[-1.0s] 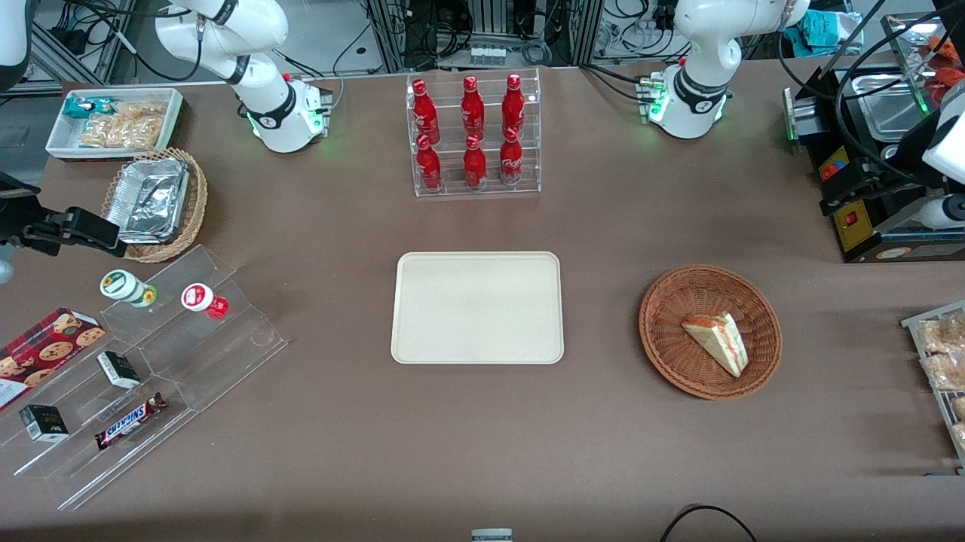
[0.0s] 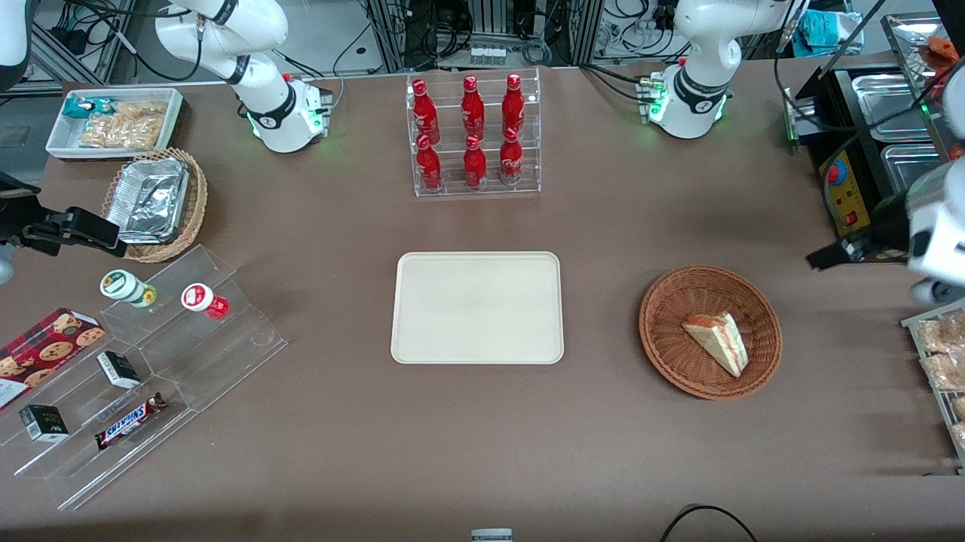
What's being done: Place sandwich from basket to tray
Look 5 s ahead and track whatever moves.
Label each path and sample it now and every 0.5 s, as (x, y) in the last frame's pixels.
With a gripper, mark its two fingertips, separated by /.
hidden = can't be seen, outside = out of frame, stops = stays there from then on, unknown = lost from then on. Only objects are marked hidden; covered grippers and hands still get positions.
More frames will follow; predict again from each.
triangular sandwich: (718, 340) (718, 340) (718, 340) (718, 340) (717, 342) (690, 342) (617, 333) (522, 311) (484, 311) stops
gripper: (813, 259)/(862, 235) (750, 311)/(782, 281) (717, 330)/(746, 300) (709, 344)/(735, 315) (704, 344)/(721, 324) (692, 341)/(701, 330) (601, 313)/(616, 306) (506, 287)/(522, 284) (474, 297)/(489, 296) (467, 299)/(493, 297) (506, 302)/(552, 295)

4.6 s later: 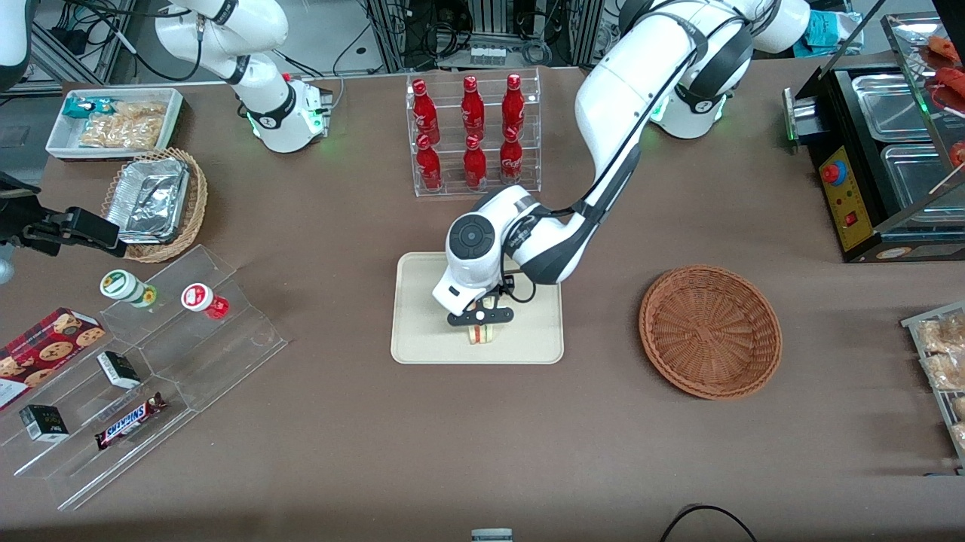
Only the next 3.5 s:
gripper: (465, 299)/(495, 296) (524, 303)/(572, 297) (639, 287)/(690, 278) (732, 254)/(787, 246) (769, 236)/(829, 227) (776, 227)/(836, 219) (803, 214)/(865, 210) (806, 212)/(868, 209)

